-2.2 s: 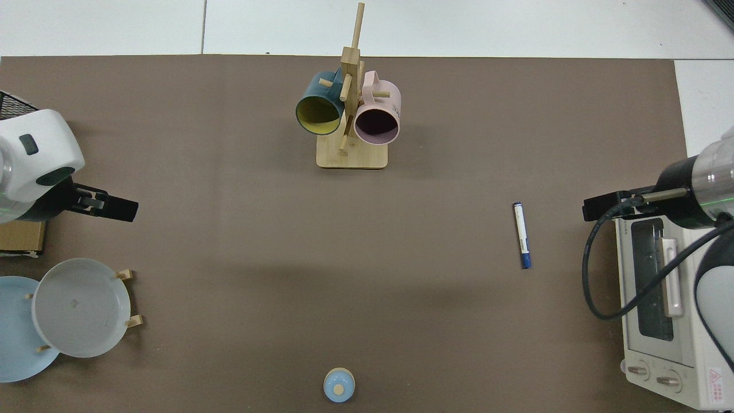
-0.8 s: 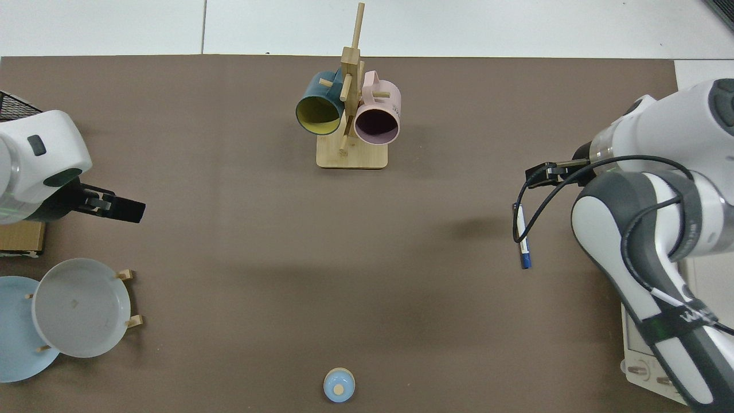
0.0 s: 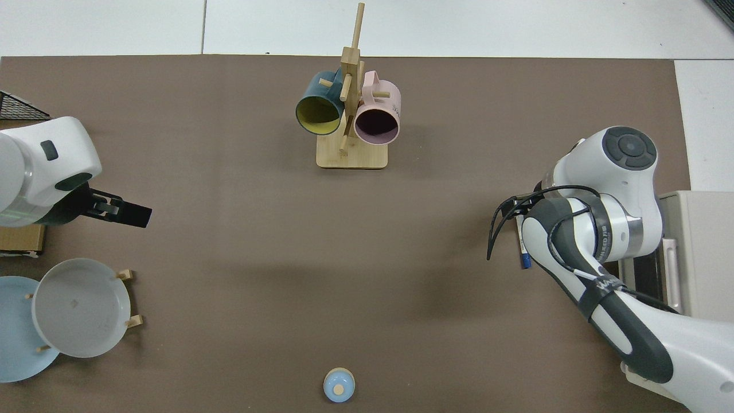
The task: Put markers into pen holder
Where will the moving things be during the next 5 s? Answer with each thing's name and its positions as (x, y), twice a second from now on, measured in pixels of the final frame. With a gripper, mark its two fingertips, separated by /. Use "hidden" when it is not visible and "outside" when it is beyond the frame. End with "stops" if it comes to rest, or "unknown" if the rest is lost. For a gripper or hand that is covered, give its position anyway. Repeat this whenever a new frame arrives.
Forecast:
white marker with blue cap: (522, 235) (522, 235) (520, 235) (512, 227) (476, 227) (407, 253) (349, 259) (330, 262) stops
robot's left gripper: (146, 217)/(90, 201) (147, 218)/(92, 203) (147, 218)/(92, 203) (147, 219)/(92, 201) (161, 224)/(120, 188) (199, 230)/(172, 183) (252, 248)/(229, 197) (307, 286)/(288, 233) (316, 288)/(299, 244) (315, 274)/(310, 263) (313, 274)/(309, 264)
robot's right gripper: (548, 212)/(509, 216) (540, 215)/(513, 218) (528, 217)/(521, 217) (518, 211)/(511, 210) (495, 205)/(488, 202) (427, 234)/(420, 227) (373, 247)/(368, 239) (350, 255)/(345, 247) (349, 255)/(344, 247) (348, 253)/(344, 245) (354, 263)/(338, 234)

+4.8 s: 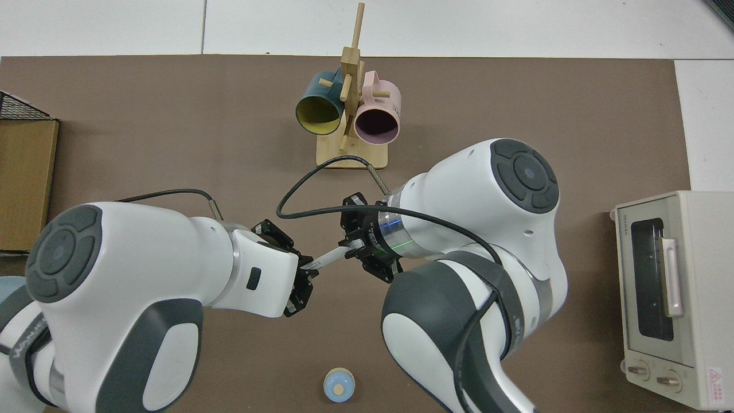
white marker with blue cap: (325, 260) (325, 259) (314, 255) (251, 238) (174, 224) (94, 212) (6, 197) hidden hidden hidden hidden
robot's left gripper: (314, 274)/(309, 263) (309, 273)/(304, 263) (298, 268)/(293, 259) (251, 257)/(246, 248) (163, 237)/(158, 228) (72, 226)/(67, 216) outside outside outside outside outside
robot's right gripper: (348, 254)/(344, 245) (378, 268)/(348, 224) (518, 244)/(465, 224) (588, 211)/(531, 209) (614, 208)/(557, 204) (651, 217)/(590, 218) (654, 220)/(595, 221) stops

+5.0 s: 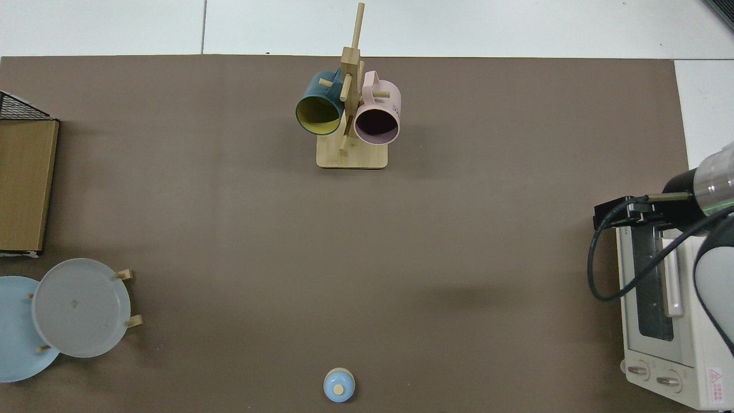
robot's left gripper: outside outside outside (47, 214)/(0, 169) (111, 208)/(52, 183) (117, 205)/(57, 187) (118, 205)/(57, 187) (131, 203)/(70, 192) (146, 205)/(87, 201) (142, 202)/(82, 198) (141, 196)/(80, 191)
robot's right gripper: (657, 225)/(598, 225) (657, 225)/(598, 225) (657, 225)/(598, 225) (657, 225)/(598, 225) (660, 224)/(601, 223) (660, 195)/(602, 195) (666, 193)/(609, 192) (677, 186)/(617, 186) stops

